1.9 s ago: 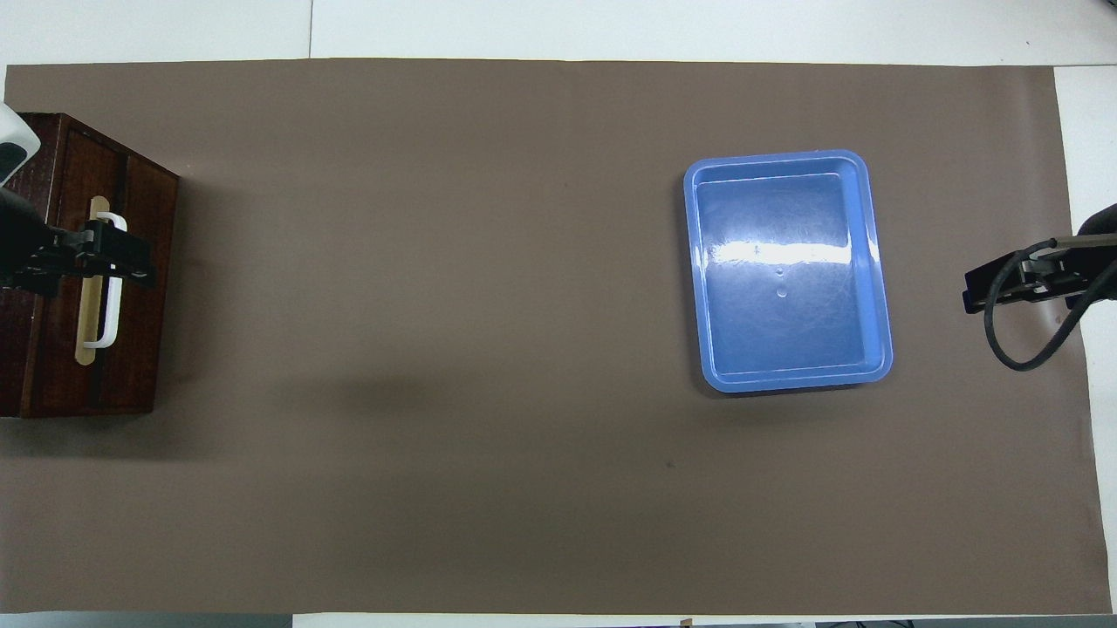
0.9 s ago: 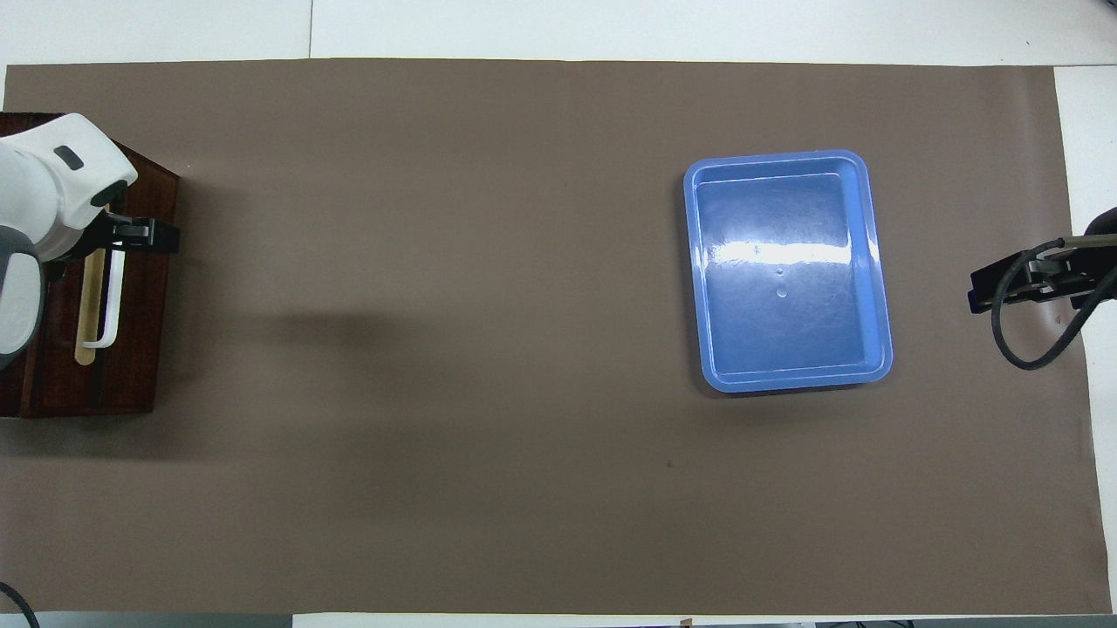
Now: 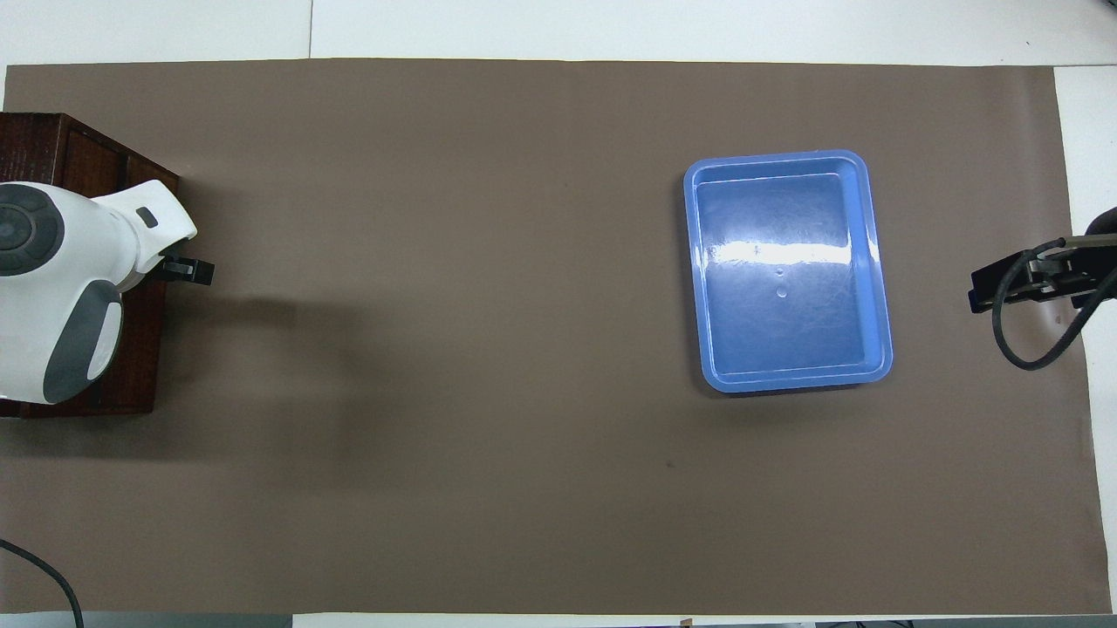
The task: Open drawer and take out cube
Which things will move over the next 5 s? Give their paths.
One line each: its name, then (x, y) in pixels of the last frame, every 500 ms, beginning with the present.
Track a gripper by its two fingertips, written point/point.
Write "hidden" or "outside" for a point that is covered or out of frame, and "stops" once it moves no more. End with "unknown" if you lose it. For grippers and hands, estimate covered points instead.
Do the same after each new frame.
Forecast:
wooden drawer with white handle: (56, 274) (110, 272) (134, 276) stops
yellow cube: hidden hidden hidden (162, 286) (162, 286) (162, 286) (171, 270) (218, 224) (378, 269) (439, 300) (461, 314)
robot's left gripper: (196, 270)/(120, 257) (302, 264)/(230, 258) (316, 264)/(242, 264) (185, 204)/(102, 235) (149, 226)/(106, 289) (162, 251)/(135, 318) (155, 251)/(143, 291) (204, 198)/(200, 245) (376, 251)/(378, 296) (426, 282)/(429, 326) (444, 293)/(448, 336)
robot's right gripper: (1074, 296)/(978, 301) (1073, 295)/(978, 302) (1075, 295)/(979, 302) (1080, 293)/(986, 304) (1080, 292)/(986, 305) (1080, 292)/(986, 304) (1080, 291)/(987, 304) (1074, 293)/(982, 306) (903, 327)/(831, 302) (711, 338)/(662, 285) (597, 347)/(568, 284)

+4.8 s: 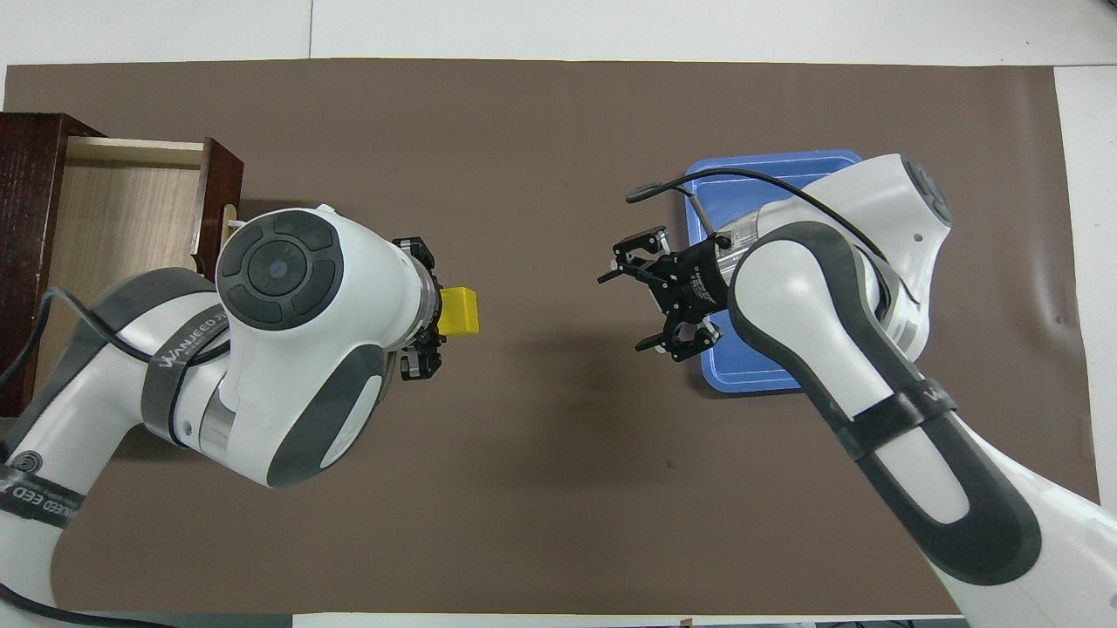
wooden drawer with white handle: (134, 276) (134, 276) (134, 276) (134, 276) (134, 276) (134, 276) (134, 276) (134, 276) (134, 276) (110, 274) (66, 274)
yellow cube: (456, 312) (468, 316) (475, 316) (475, 316) (475, 316) (476, 319) (475, 318) (497, 301) (683, 226) (783, 263) (789, 295)
robot's left gripper: (436, 289)/(439, 333) (451, 293)/(456, 336) (455, 294)/(459, 336) (455, 296)/(459, 339) (455, 296)/(459, 338) (455, 300)/(459, 342) (452, 295)/(457, 341) (340, 237)/(345, 309) (240, 224)/(245, 293) (199, 218)/(202, 288) (114, 222)/(115, 293)
robot's right gripper: (638, 342)/(603, 281) (566, 354)/(540, 288) (516, 363)/(499, 294) (492, 367)/(477, 298) (486, 368)/(471, 298) (476, 343)/(470, 302) (474, 342)/(469, 300) (492, 324)/(487, 282) (682, 250)/(681, 209) (781, 285)/(776, 247) (787, 312)/(780, 276)

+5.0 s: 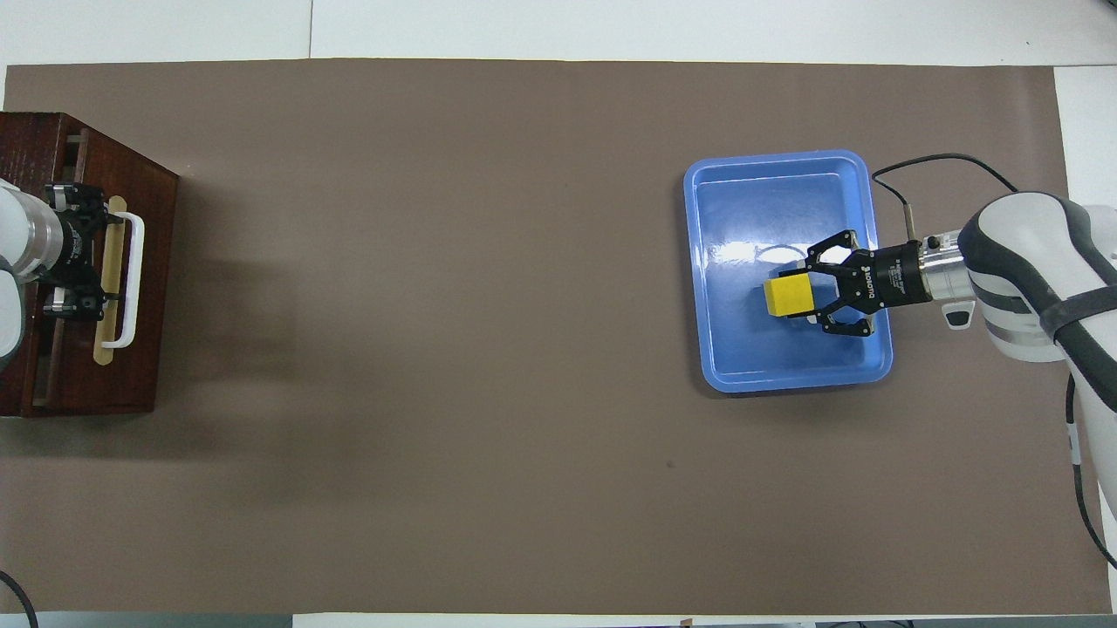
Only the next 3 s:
robot's left gripper: (116, 222)/(117, 292) (99, 226)/(98, 296) (116, 229)/(108, 299) (175, 225)/(144, 298) (168, 276)/(85, 324) (182, 302)/(90, 323) (193, 316)/(103, 323)
robot's right gripper: (787, 312)/(780, 276) (789, 312)/(783, 277) (798, 327)/(786, 268) (841, 313)/(811, 256) (924, 301)/(861, 257) (1011, 295)/(924, 285) (1076, 270)/(981, 286)

